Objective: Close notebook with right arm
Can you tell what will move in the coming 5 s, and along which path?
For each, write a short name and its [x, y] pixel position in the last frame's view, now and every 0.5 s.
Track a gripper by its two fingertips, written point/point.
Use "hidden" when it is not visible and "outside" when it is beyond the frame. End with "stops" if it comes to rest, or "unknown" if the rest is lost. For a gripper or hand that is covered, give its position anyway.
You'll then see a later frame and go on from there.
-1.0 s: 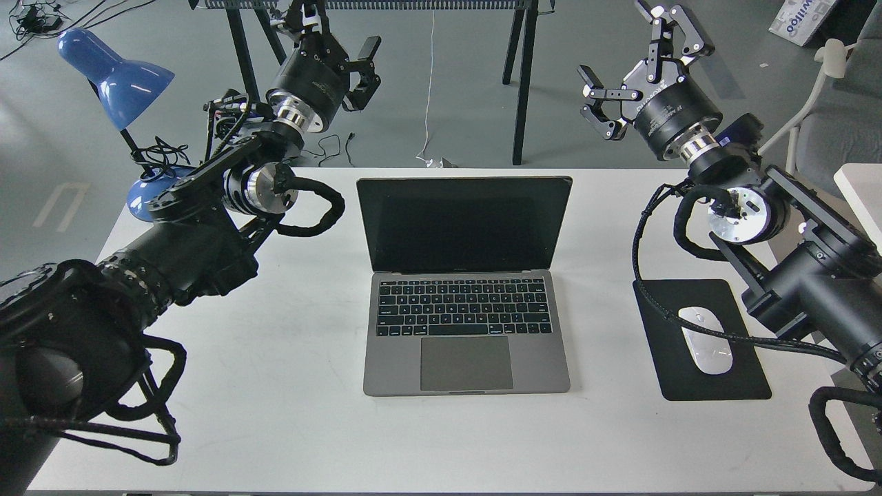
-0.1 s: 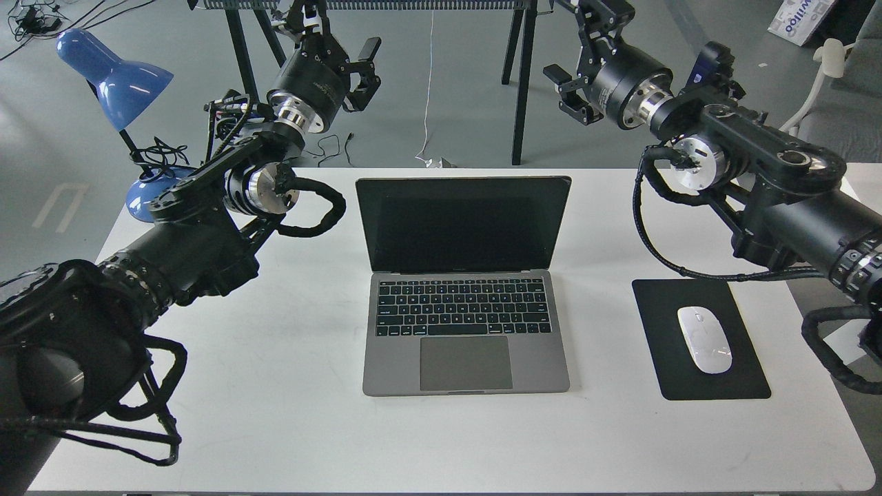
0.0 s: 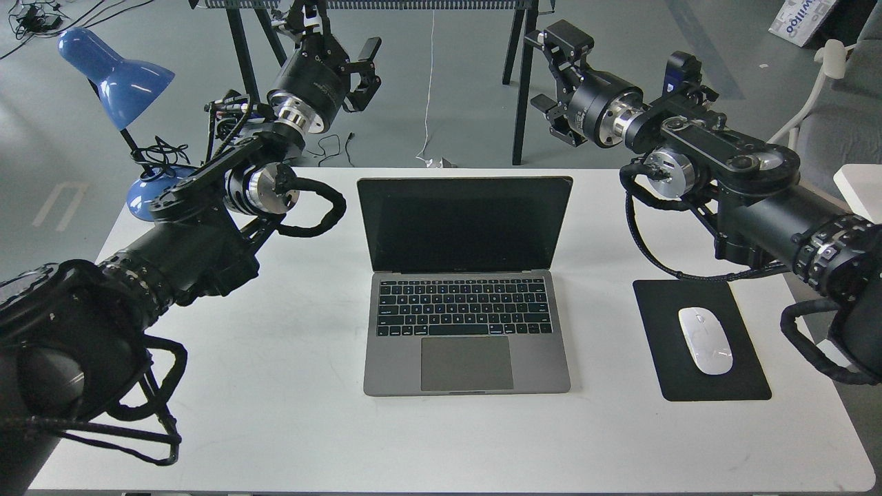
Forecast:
grey laptop: [466, 287] [465, 297] [465, 309] [466, 332] stops
robot's right gripper: [531, 39]/[536, 97] [468, 92]/[487, 141] [429, 144]/[453, 190] [435, 225]/[462, 266] [450, 293]/[479, 329] [465, 315]/[495, 348] [445, 220]/[469, 261] outside/[578, 39] outside/[603, 48] outside/[601, 58] outside/[602, 51]

